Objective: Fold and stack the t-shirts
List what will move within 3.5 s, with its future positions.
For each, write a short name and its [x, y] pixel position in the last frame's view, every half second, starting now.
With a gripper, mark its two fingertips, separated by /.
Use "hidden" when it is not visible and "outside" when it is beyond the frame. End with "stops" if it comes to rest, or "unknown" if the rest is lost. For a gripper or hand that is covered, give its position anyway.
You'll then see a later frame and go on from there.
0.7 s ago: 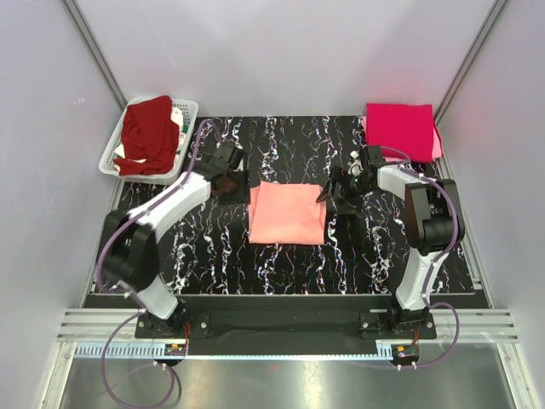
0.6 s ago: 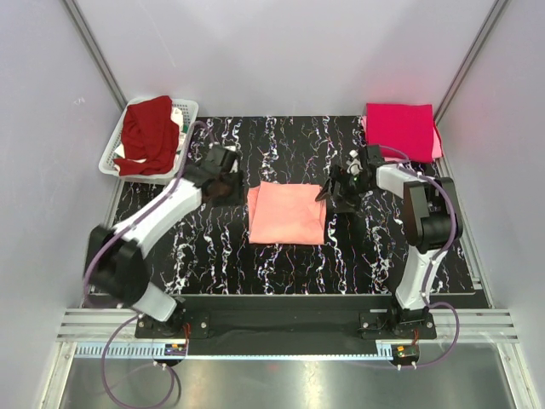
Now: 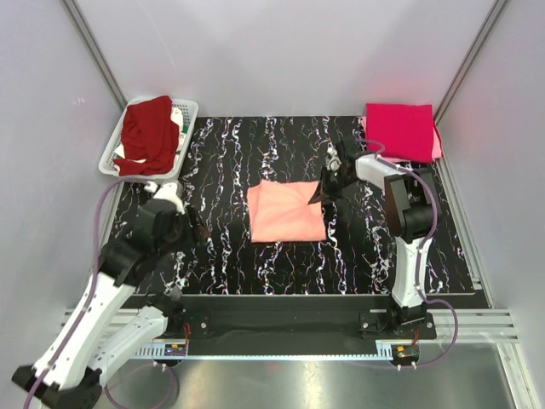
folded salmon t-shirt: [286, 211] [334, 166] [370, 135] [389, 123] [392, 128] [396, 132] stops
robot's right gripper: [312, 205]/[312, 205] [351, 154]/[351, 154] [381, 123]/[381, 123] [409, 106]/[409, 106] [411, 115]/[411, 115] [420, 107]/[443, 117] [377, 85]/[401, 99] [291, 247]/[312, 249]

